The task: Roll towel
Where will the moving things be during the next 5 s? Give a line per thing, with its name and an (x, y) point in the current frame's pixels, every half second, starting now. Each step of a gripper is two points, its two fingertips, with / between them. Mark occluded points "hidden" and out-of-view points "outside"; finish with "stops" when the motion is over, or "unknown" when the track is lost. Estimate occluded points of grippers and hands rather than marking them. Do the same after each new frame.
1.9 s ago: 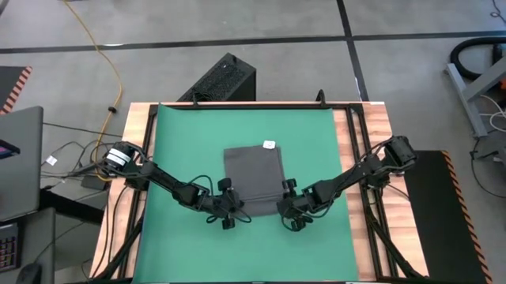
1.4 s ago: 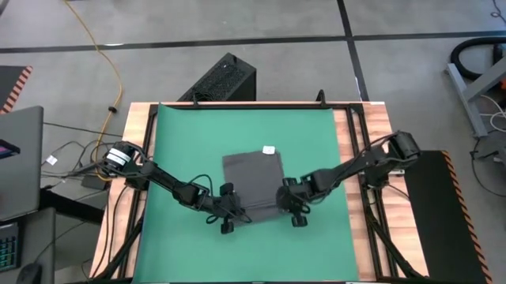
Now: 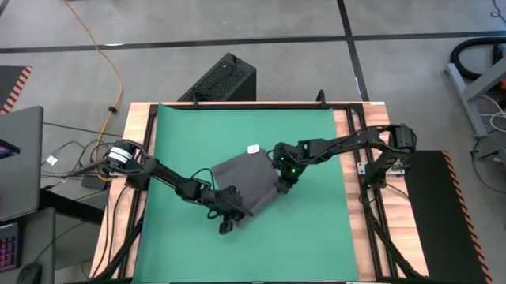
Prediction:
dark grey towel: (249, 187) (245, 186) (242, 184) (240, 184) (240, 184) (240, 183) (240, 182) (240, 181) (240, 177) stops
robot's left gripper: (240, 219)/(240, 219) (240, 221)/(240, 221) (242, 225)/(242, 225) (242, 220)/(242, 220) (245, 212)/(245, 212) (247, 217)/(247, 217) (244, 210)/(244, 210) (235, 207)/(235, 207) (233, 207)/(233, 207) (238, 205)/(238, 205) (252, 201)/(252, 201)
robot's right gripper: (279, 189)/(280, 189) (274, 184)/(275, 183) (274, 184)/(275, 184) (274, 183)/(275, 183) (273, 183)/(274, 182) (273, 183)/(274, 182) (273, 183)/(273, 182) (271, 182)/(273, 181) (273, 167)/(275, 164) (269, 173)/(272, 169) (269, 175)/(272, 171)

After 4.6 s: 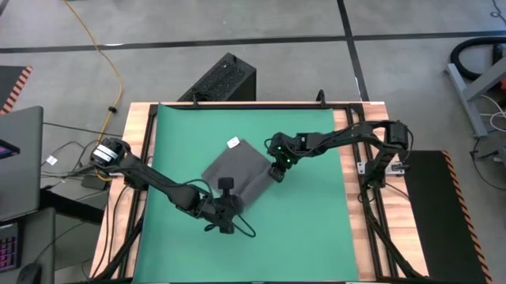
robot's left gripper: (243, 203)/(243, 203) (256, 203)/(256, 203) (250, 191)/(250, 191) (247, 199)/(247, 199) (243, 200)/(243, 200) (243, 201)/(243, 201) (242, 201)/(242, 201) (242, 202)/(242, 202) (238, 202)/(238, 202) (232, 197)/(232, 197) (232, 195)/(232, 195)
robot's right gripper: (269, 173)/(271, 169) (269, 175)/(272, 171) (270, 176)/(272, 172) (269, 177)/(272, 172) (268, 166)/(271, 156) (275, 179)/(275, 178) (272, 178)/(272, 178) (271, 169)/(271, 169) (271, 170)/(271, 170) (274, 170)/(274, 170) (267, 161)/(267, 161)

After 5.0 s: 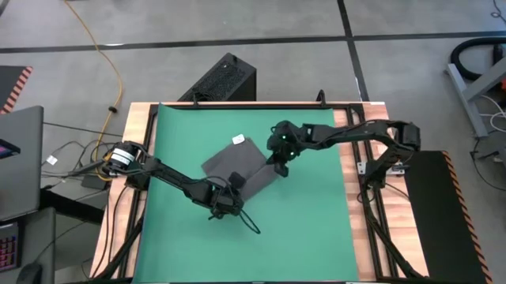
dark grey towel: (240, 169) (241, 169) (243, 166) (247, 164) stops
robot's left gripper: (232, 195)/(232, 195) (232, 195)/(232, 195) (234, 190)/(234, 190) (234, 181)/(234, 181) (234, 183)/(234, 183) (237, 185)/(237, 185) (238, 185)/(238, 185) (246, 181)/(246, 181) (236, 179)/(236, 179) (238, 182)/(238, 182) (235, 186)/(235, 186)
robot's right gripper: (267, 161)/(267, 161) (254, 155)/(254, 155) (263, 157)/(263, 157) (272, 162)/(272, 162) (268, 154)/(268, 154) (267, 169)/(267, 169) (267, 176)/(267, 176) (267, 177)/(267, 177) (267, 177)/(267, 177) (267, 177)/(267, 177) (263, 162)/(263, 162)

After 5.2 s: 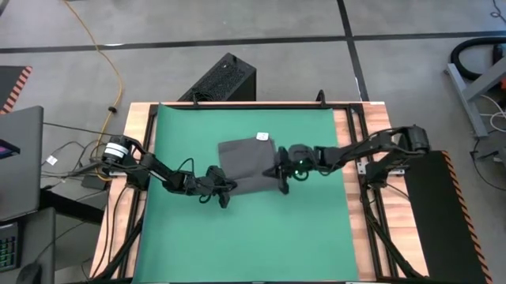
robot's right gripper: (262, 173)/(262, 173) (260, 186)/(260, 185) (266, 184)/(266, 184) (265, 187)/(266, 187) (268, 188)/(268, 188) (266, 183)/(266, 181) (278, 179)/(277, 172) (280, 193)/(276, 176) (279, 191)/(275, 176) (279, 181)/(279, 177) (283, 186)/(283, 183)

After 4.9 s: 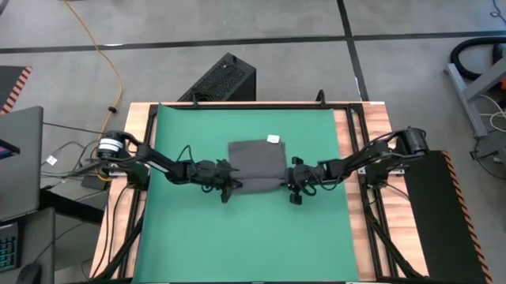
dark grey towel: (258, 166) (262, 168) (265, 171) (266, 173) (267, 175) (270, 179) stops
robot's left gripper: (243, 185)/(243, 185) (241, 181)/(241, 181) (240, 182)/(240, 182) (241, 188)/(241, 188) (246, 187)/(246, 187) (245, 200)/(245, 200) (247, 204)/(247, 204) (245, 209)/(245, 209) (244, 213)/(244, 213) (250, 205)/(250, 205) (265, 202)/(265, 202)
robot's right gripper: (282, 185)/(282, 182) (286, 191)/(286, 188) (287, 195)/(286, 192) (287, 196)/(286, 193) (288, 197)/(288, 194) (294, 199)/(294, 196) (295, 195)/(295, 193) (291, 189)/(292, 188) (294, 187)/(296, 186) stops

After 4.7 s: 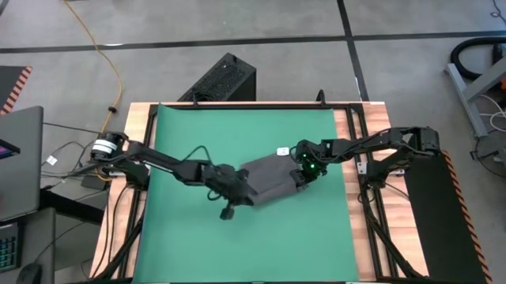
robot's left gripper: (254, 204)/(254, 204) (268, 205)/(268, 205) (266, 198)/(266, 198) (260, 197)/(260, 197) (254, 198)/(254, 198) (254, 199)/(254, 199) (254, 199)/(254, 199) (252, 200)/(252, 200) (247, 196)/(247, 196) stops
robot's right gripper: (295, 185)/(297, 185) (295, 185)/(297, 184) (295, 185)/(297, 184) (295, 185)/(297, 184) (293, 182)/(299, 178) (298, 173)/(302, 168) (293, 178)/(293, 178) (293, 181)/(293, 180) (294, 196)/(294, 195) (292, 192)/(293, 191) (300, 202)/(296, 194)

